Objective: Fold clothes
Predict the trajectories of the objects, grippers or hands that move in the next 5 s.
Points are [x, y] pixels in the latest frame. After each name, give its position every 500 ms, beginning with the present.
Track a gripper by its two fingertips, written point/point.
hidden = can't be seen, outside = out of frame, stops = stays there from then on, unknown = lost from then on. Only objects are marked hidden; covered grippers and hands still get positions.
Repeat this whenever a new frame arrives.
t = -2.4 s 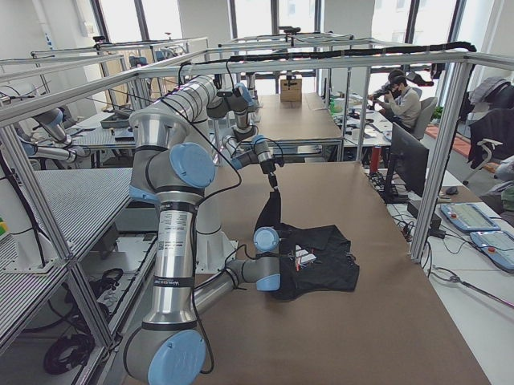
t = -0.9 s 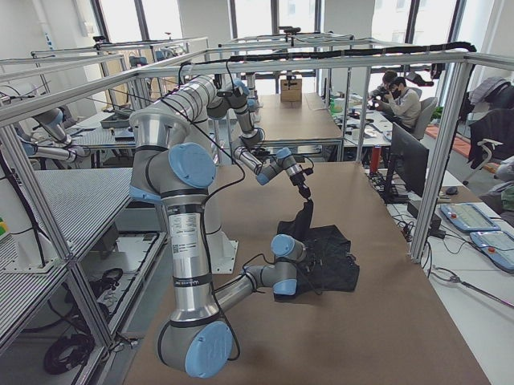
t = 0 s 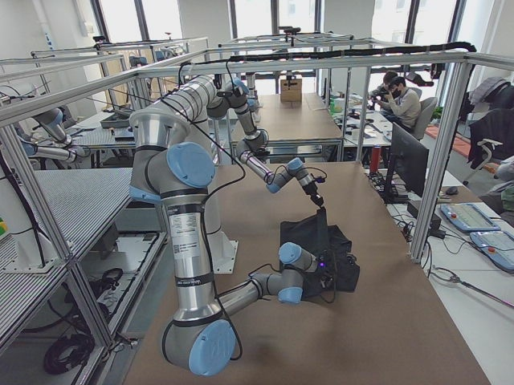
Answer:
left gripper: [328, 280]/[331, 279] [335, 282]/[337, 281] [341, 284]/[343, 282] [343, 278]/[345, 276] [345, 272]/[348, 270] [337, 278]/[347, 278] [323, 283]/[333, 283] [310, 289]/[319, 289] [300, 293]/[309, 292] [296, 294]/[303, 293] [292, 295]/[296, 294]
right gripper: [320, 208]/[323, 206] [325, 206]/[328, 204] [330, 205]/[332, 203] [332, 205]/[334, 203] [334, 205]/[336, 204] [334, 207]/[341, 208] [335, 205]/[342, 206] [335, 203]/[344, 203] stops

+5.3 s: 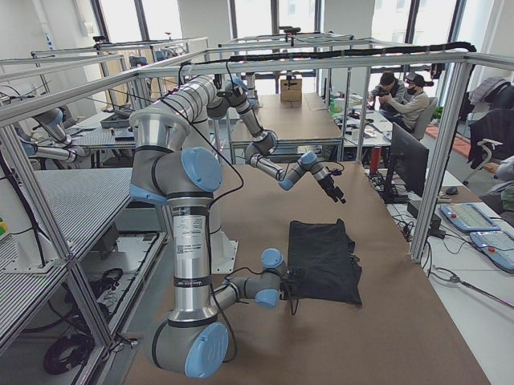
black T-shirt: [324, 261] [318, 261] [312, 261] [295, 260] [289, 260] stops
left gripper: [289, 296]/[292, 295] [282, 286]/[285, 285] [276, 276]/[278, 276] [258, 262]/[261, 261] [250, 260]/[256, 260] [255, 264]/[263, 263] [266, 267]/[274, 266] [276, 270]/[283, 268] [276, 271]/[283, 269] stops
right gripper: [336, 201]/[345, 202] [336, 201]/[345, 201] [337, 200]/[346, 201] [337, 200]/[346, 201] [336, 199]/[345, 200] [329, 201]/[337, 202] [315, 206]/[322, 207] [302, 210]/[308, 212] [300, 214]/[305, 216] [297, 219]/[302, 221] [297, 220]/[300, 220]

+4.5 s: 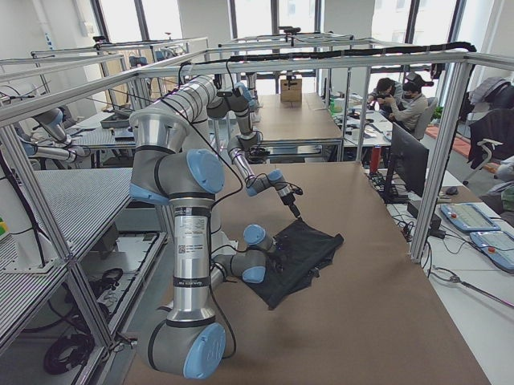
black T-shirt: [288, 261] [288, 261] [289, 261] [292, 259] [295, 257] [306, 256] [318, 254] stops
left gripper: [276, 272]/[284, 269] [280, 271]/[284, 269] [283, 271]/[285, 269] [283, 271]/[285, 269] [283, 271]/[285, 269] [283, 271]/[285, 269] [283, 271]/[285, 269] [282, 271]/[285, 269] [282, 271]/[285, 269] [282, 269]/[287, 267] [286, 268]/[293, 264]
right gripper: [297, 219]/[302, 221] [297, 220]/[300, 220] [297, 220]/[299, 219] [303, 218]/[306, 217] [309, 215]/[312, 214] [329, 218]/[331, 217] [351, 224]/[354, 222] [353, 225]/[356, 224] [354, 227]/[358, 225] [359, 226]/[363, 226] [361, 222]/[365, 225]

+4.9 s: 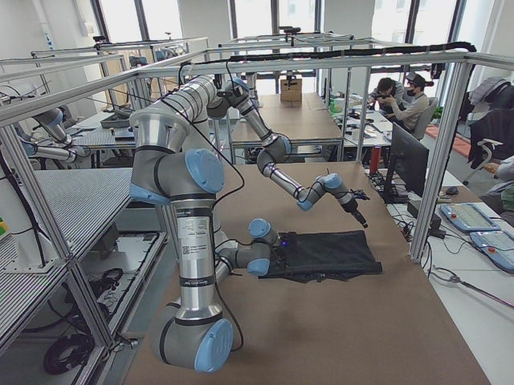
left gripper: [282, 267]/[289, 264] [294, 269]/[301, 265] [306, 271]/[312, 267] [319, 273]/[324, 269] [324, 274]/[329, 271] [330, 276]/[334, 273] [334, 277]/[338, 274] [336, 275]/[339, 273] stops
right gripper: [363, 225]/[367, 227] [357, 218]/[361, 220] [350, 211]/[354, 213] [343, 203]/[347, 207] stops

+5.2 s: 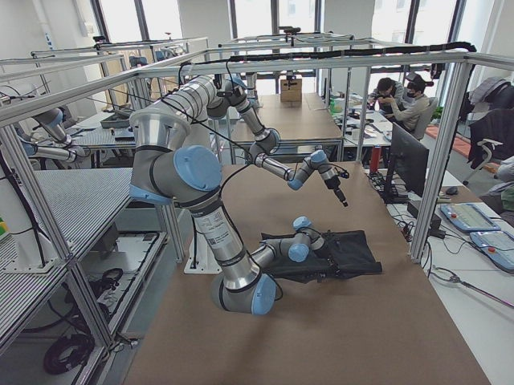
left gripper: [337, 274]/[340, 272] [335, 276]/[338, 275] [337, 284]/[340, 282] [335, 285]/[339, 283] [331, 282]/[334, 280] [329, 283]/[332, 280] [326, 282]/[330, 278] [324, 279]/[328, 276] [322, 276]/[326, 273] [330, 282]/[334, 279] [338, 288]/[342, 285]

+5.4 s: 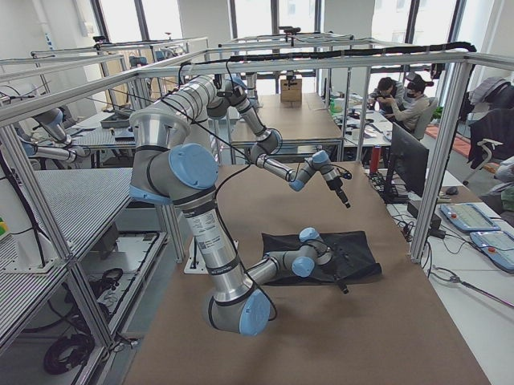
left gripper: [345, 294]/[349, 291] [348, 286]/[351, 284] [350, 279]/[353, 277] [349, 278]/[353, 276] [345, 280]/[350, 277] [338, 275]/[344, 272] [331, 269]/[337, 267] [314, 271]/[321, 268] [296, 273]/[303, 271] [277, 275]/[285, 274] [267, 278]/[275, 276]

